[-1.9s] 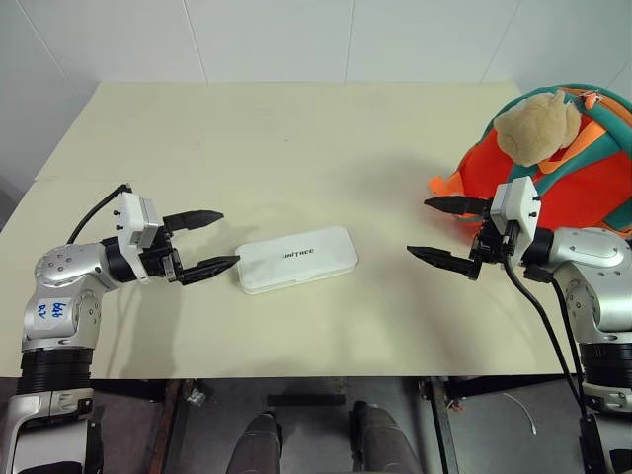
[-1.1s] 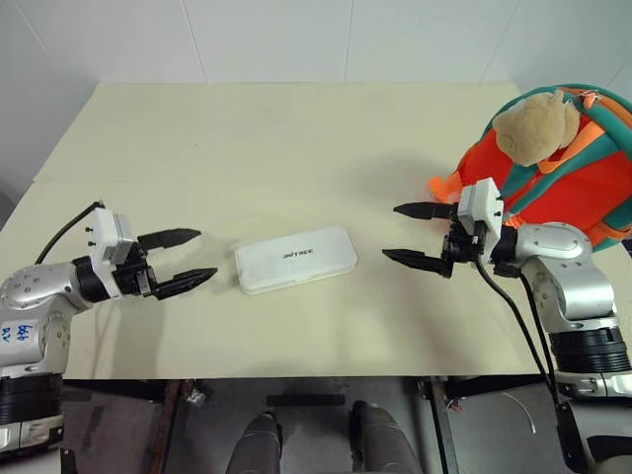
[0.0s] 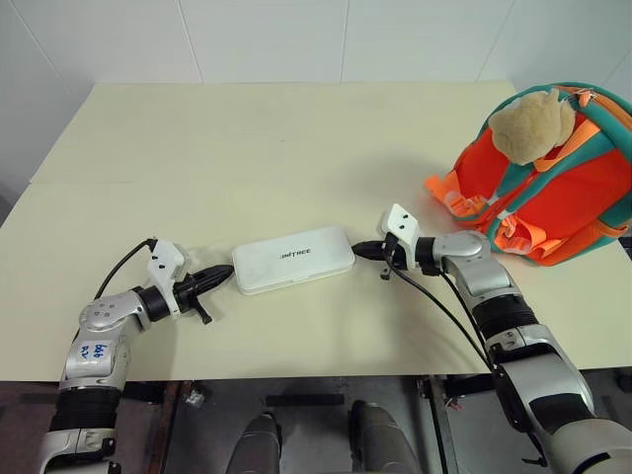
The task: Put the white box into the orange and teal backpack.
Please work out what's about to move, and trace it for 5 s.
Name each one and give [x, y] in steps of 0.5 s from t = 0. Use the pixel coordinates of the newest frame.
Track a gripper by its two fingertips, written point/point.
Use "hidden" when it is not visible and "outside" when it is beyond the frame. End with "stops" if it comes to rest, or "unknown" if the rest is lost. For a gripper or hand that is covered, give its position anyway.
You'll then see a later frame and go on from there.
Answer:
white plastic box: [296, 260] [304, 258] [319, 257] [321, 258] [321, 258] [321, 258] [324, 259] [316, 259] [311, 258] [299, 244] [279, 202]
left gripper: [233, 267]/[234, 270] [244, 258]/[245, 261] [260, 249]/[261, 252] [257, 253]/[258, 256] [263, 256]/[266, 256] [273, 258]/[279, 256] [275, 255]/[286, 247] [283, 255]/[295, 245] [285, 255]/[295, 246] [274, 245]/[280, 239] [254, 206]/[257, 202]
right gripper: [352, 247]/[352, 250] [361, 252]/[361, 255] [377, 259]/[377, 262] [379, 261]/[379, 264] [382, 259]/[377, 268] [387, 256]/[375, 272] [383, 258]/[366, 276] [375, 257]/[359, 276] [370, 254]/[353, 273] [383, 243]/[366, 263] [453, 204]/[428, 225]

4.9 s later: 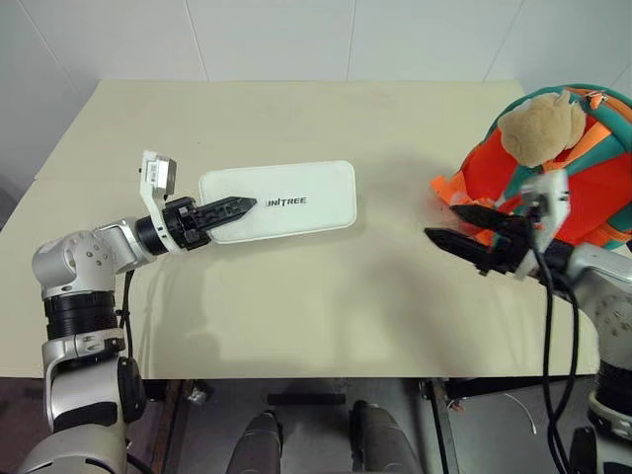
white plastic box: [278, 201] [280, 204] [282, 207] [265, 208] [229, 203] [208, 204] [191, 119] [239, 140] [261, 167] [300, 186] [360, 202]
orange and teal backpack: [553, 178] [553, 176] [553, 174] [514, 175] [426, 185] [387, 217] [385, 231] [384, 231] [383, 228] [383, 223] [380, 222]
tan plush keychain: [536, 127] [533, 122] [529, 116] [482, 108] [382, 103] [367, 184] [371, 230] [366, 229] [366, 224] [365, 218] [359, 213]
left gripper: [254, 205]/[257, 201] [256, 209]/[260, 205] [259, 213]/[263, 209] [244, 214]/[247, 210] [211, 209]/[214, 205] [193, 209]/[195, 205] [157, 140]/[158, 134] [204, 165]/[207, 160] [228, 185]/[231, 184] [266, 197]/[269, 199] [330, 202]/[330, 207]
right gripper: [450, 207]/[424, 230] [462, 192]/[444, 204] [473, 176]/[465, 178] [449, 179]/[444, 177] [378, 205]/[374, 206] [356, 267]/[353, 270] [358, 283]/[355, 287] [352, 279]/[349, 283] [349, 278]/[346, 282] [345, 276]/[342, 280] [339, 276]/[336, 279]

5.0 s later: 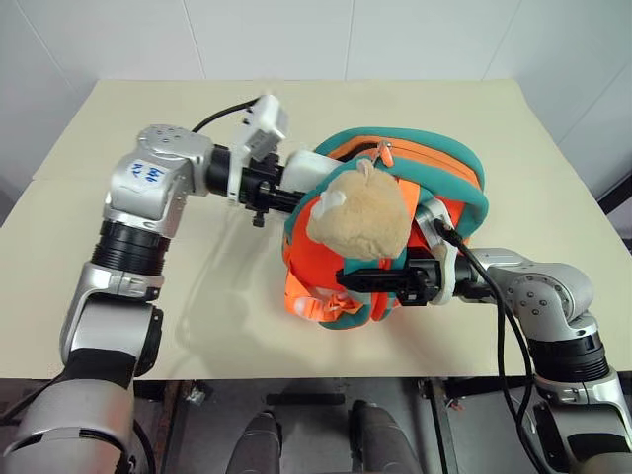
orange and teal backpack: [380, 222] [368, 225] [361, 227] [359, 226] [355, 224] [353, 223] [356, 220] [357, 217] [348, 224] [342, 224] [339, 224]
tan plush keychain: [359, 213] [365, 220] [364, 226] [356, 229] [352, 228] [352, 229] [352, 224] [343, 200] [270, 203] [230, 223] [208, 246]
left gripper: [330, 202]/[330, 207] [332, 197]/[327, 230] [305, 181]/[300, 229] [268, 136]/[256, 185] [302, 134]/[276, 193] [346, 196]/[325, 260] [362, 209]/[359, 274] [372, 206]/[378, 242] [300, 215]/[305, 238] [262, 230]/[266, 243] [239, 248]/[243, 255]
right gripper: [339, 276]/[336, 279] [334, 276]/[331, 280] [331, 275]/[328, 278] [330, 272]/[327, 275] [325, 269]/[322, 272] [321, 266]/[318, 269] [321, 265]/[318, 268] [319, 265]/[316, 268] [315, 268]/[312, 272] stops

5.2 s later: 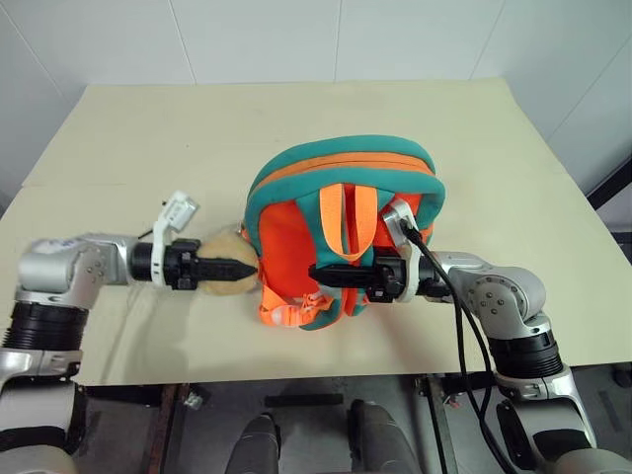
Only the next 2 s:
orange and teal backpack: [343, 224] [349, 222] [359, 221] [361, 226] [362, 229]
tan plush keychain: [227, 263] [226, 253] [220, 256] [236, 253] [245, 253]
left gripper: [254, 262]/[258, 270] [251, 247]/[259, 267] [219, 235]/[234, 276] [211, 215]/[228, 258] [209, 197]/[227, 243]
right gripper: [311, 271]/[308, 274] [315, 270]/[312, 273] [360, 244]/[343, 277] [430, 225]/[409, 267] [477, 223]/[455, 270]

